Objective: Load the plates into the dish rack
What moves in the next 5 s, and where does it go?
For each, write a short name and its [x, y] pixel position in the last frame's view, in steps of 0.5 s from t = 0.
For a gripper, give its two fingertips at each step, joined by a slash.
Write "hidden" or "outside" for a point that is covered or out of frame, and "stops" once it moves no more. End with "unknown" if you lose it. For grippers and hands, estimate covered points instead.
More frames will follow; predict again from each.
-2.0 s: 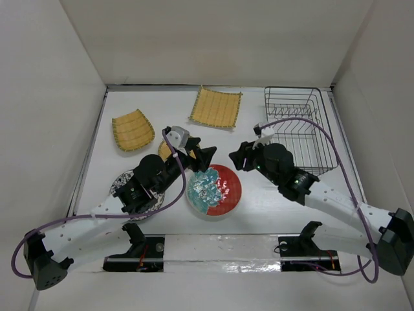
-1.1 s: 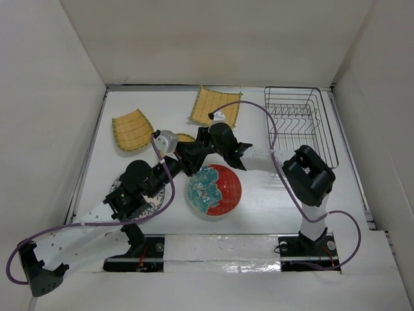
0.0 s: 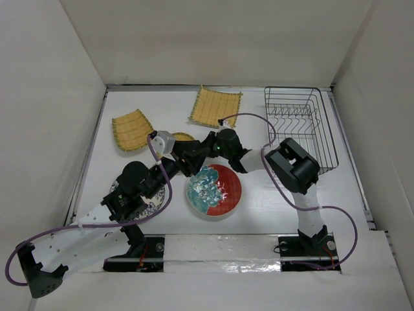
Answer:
round bamboo plate: [179, 150] [193, 126] [311, 93] [330, 91] [326, 97] [320, 100] [333, 97] [325, 101] [316, 108] [314, 115] [315, 115]
robot's left gripper: [200, 141]/[209, 148] [199, 141]/[208, 147] [198, 142]/[206, 148] [193, 140]/[202, 147] [192, 141]/[202, 147] [192, 141]/[201, 147] [192, 142]/[200, 148] [186, 140]/[191, 143] [174, 137]/[182, 139] [178, 138]/[187, 141] [186, 140]/[187, 141]
robot's right gripper: [195, 148]/[195, 148] [214, 123]/[214, 123] [323, 97]/[323, 97] [343, 90]/[343, 90] [338, 95]/[338, 95] [335, 97]/[335, 97] [345, 94]/[345, 94] [340, 99]/[340, 99] [326, 105]/[332, 106] [323, 88]/[333, 91] [222, 124]/[222, 124]

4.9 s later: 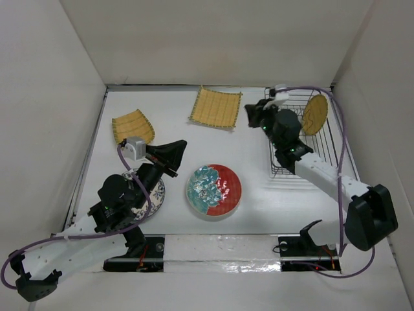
blue and white floral plate: [136, 194] [136, 194] [135, 195] [132, 198] [131, 202] [150, 178] [216, 124] [280, 102] [317, 89] [314, 92] [314, 97]
robot's left gripper: [185, 140]/[186, 141] [184, 140]/[188, 141] [182, 139]/[188, 142] [183, 140]/[189, 143] [182, 140]/[188, 143] [177, 139]/[183, 142] [176, 139]/[183, 143] [177, 140]/[184, 143] stops
robot's right gripper: [246, 104]/[246, 104] [171, 165]/[176, 163] [149, 175]/[156, 173] [143, 185]/[148, 183] [147, 187]/[147, 187] [164, 166]/[164, 166] [239, 117]/[239, 117] [329, 95]/[329, 95] [339, 78]/[339, 78] [330, 81]/[330, 81] [333, 81]/[333, 81]

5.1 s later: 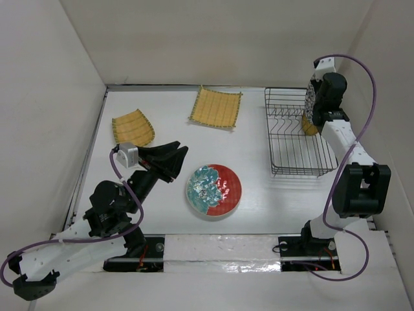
blue and white floral plate: [314, 98] [309, 111] stops
red and teal plate: [214, 190] [214, 190] [214, 190] [214, 190] [214, 190] [214, 190] [211, 189] [206, 184] [220, 171] [308, 95] [308, 85]
robot's left gripper: [180, 142]/[187, 146] [187, 146]/[194, 152] [187, 145]/[194, 151] [189, 146]/[191, 148] [192, 145]/[193, 146] [194, 146]/[195, 147] [194, 146]/[195, 147] [193, 146]/[195, 147] [189, 144]/[195, 148] stops
robot's right gripper: [332, 84]/[332, 84] [326, 100]/[326, 100] [322, 96]/[336, 97] [286, 101]/[286, 101] [240, 179]/[241, 179] [231, 197]/[244, 202] [227, 192]/[233, 199] [222, 193]/[222, 193] [236, 170]/[236, 170] [322, 100]/[323, 100] [321, 79]/[322, 79]

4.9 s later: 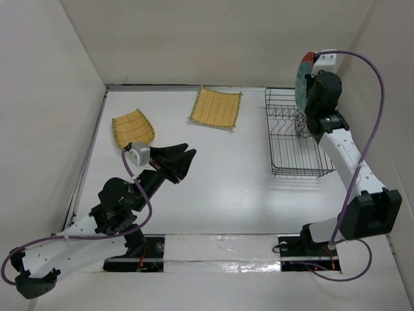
red and teal plate: [308, 83] [307, 90] [306, 97] [305, 105] [303, 112] stops
fan-shaped bamboo plate: [133, 130] [133, 130] [133, 130] [133, 130] [133, 130] [133, 130] [133, 130] [133, 130] [133, 130] [135, 132] [148, 126]
robot's left gripper: [188, 144]/[195, 149] [188, 144]/[195, 149] [188, 144]/[195, 148] [188, 144]/[195, 148] [188, 144]/[195, 149] [190, 145]/[192, 146] [179, 142]/[181, 143] stops
robot's right gripper: [323, 79]/[323, 79] [323, 82]/[323, 82] [323, 89]/[323, 89] [313, 105]/[313, 105] [313, 100]/[324, 101] [278, 88]/[278, 88] [184, 129]/[184, 129] [149, 133]/[159, 136] [147, 138]/[152, 141] [152, 142]/[153, 142] [160, 144]/[161, 144]

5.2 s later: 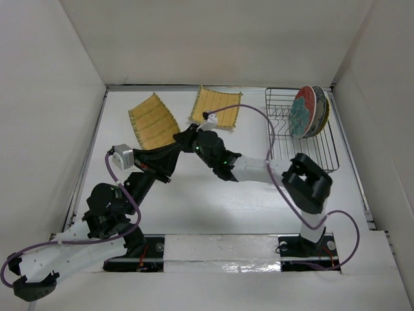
fan-shaped bamboo plate: [154, 123] [267, 86] [306, 94] [298, 100] [295, 107] hidden hidden hidden [293, 113] stops
robot's left gripper: [179, 142]/[181, 144] [180, 143]/[182, 144] [183, 143]/[185, 145] [183, 143]/[185, 145] [183, 143]/[186, 145] [183, 143]/[186, 145] [183, 143]/[186, 145] [186, 143]/[189, 145] [200, 142]/[201, 142] [176, 138]/[187, 132] [184, 130]/[196, 121]
robot's right gripper: [176, 133]/[177, 133] [290, 99]/[291, 100] [317, 105]/[319, 105] [313, 105]/[314, 105] [309, 105]/[310, 105] [303, 109]/[304, 109] [298, 116]/[299, 116] [287, 114]/[302, 117] [268, 120]/[268, 120] [254, 133]/[257, 132] [252, 140]/[255, 139]

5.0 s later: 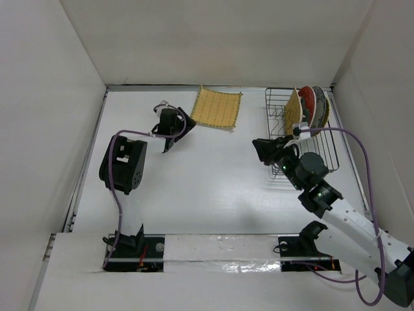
square bamboo plate: [216, 108] [216, 108] [216, 108] [218, 108] [209, 113] [212, 107] [213, 109] [214, 120] [245, 110] [277, 93] [282, 87]
robot's left gripper: [184, 131]/[195, 122] [189, 122]/[196, 113] [193, 117]/[198, 109] [197, 115]/[197, 114] [185, 120]/[186, 119] [185, 117]/[185, 115] [185, 121]/[185, 120] [183, 130]/[184, 127] [188, 138]/[197, 137] [206, 151]/[220, 164] [202, 150]/[217, 164]
robot's right gripper: [253, 140]/[256, 139] [253, 140]/[256, 139] [251, 140]/[254, 139] [249, 139]/[252, 138] [237, 138]/[251, 136] [230, 134]/[246, 138] [226, 118]/[238, 123] [225, 118]/[226, 118] [256, 105]/[256, 105] [286, 96]/[286, 96] [292, 81]/[293, 81]

